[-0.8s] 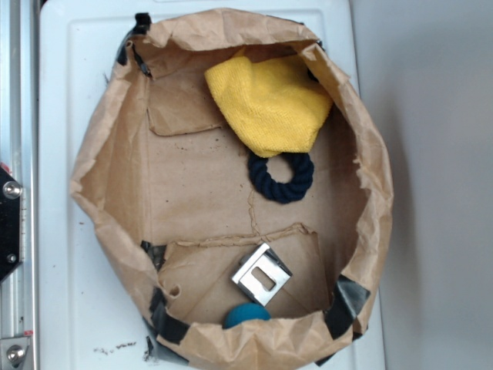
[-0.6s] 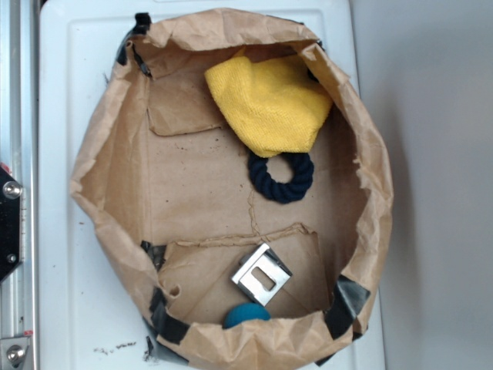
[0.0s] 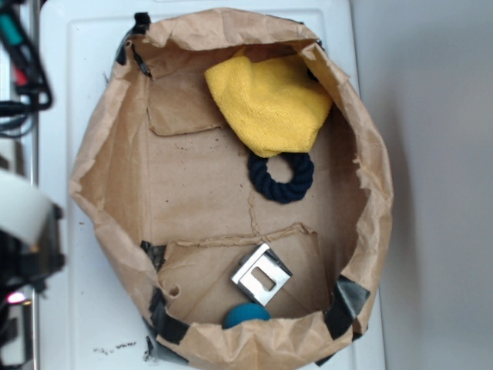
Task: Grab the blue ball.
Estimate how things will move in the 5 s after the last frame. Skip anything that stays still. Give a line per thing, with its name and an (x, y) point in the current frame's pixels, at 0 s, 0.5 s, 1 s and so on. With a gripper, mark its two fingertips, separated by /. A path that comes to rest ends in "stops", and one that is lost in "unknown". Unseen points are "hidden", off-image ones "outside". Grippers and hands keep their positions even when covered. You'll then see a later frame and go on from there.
blue ball: (246, 325) (246, 325) (246, 325) (246, 325) (246, 325) (246, 325) (246, 325) hidden (243, 329) (237, 319) hidden
silver metal bracket: (262, 275) (262, 275) (262, 275) (262, 275) (262, 275) (262, 275) (263, 277) (265, 280) (265, 281) (272, 278) hidden
black robot gripper: outside (131, 258)/(193, 173) (169, 233)/(234, 153) (154, 240)/(220, 163) (140, 249)/(205, 170) (152, 258)/(227, 187) (206, 252)/(291, 210) (246, 236)/(334, 222) (213, 245)/(309, 242) (191, 268)/(288, 271) (177, 301)/(277, 304)

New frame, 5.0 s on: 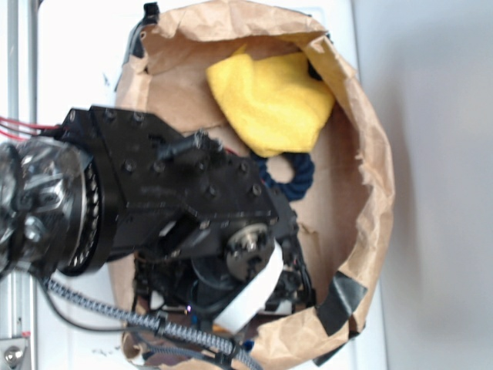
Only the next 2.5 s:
black robot gripper: (177, 301)/(277, 304) (179, 303)/(270, 307) (189, 293)/(250, 303) (190, 254)/(237, 246) (155, 220)/(196, 191) (150, 199)/(167, 149)

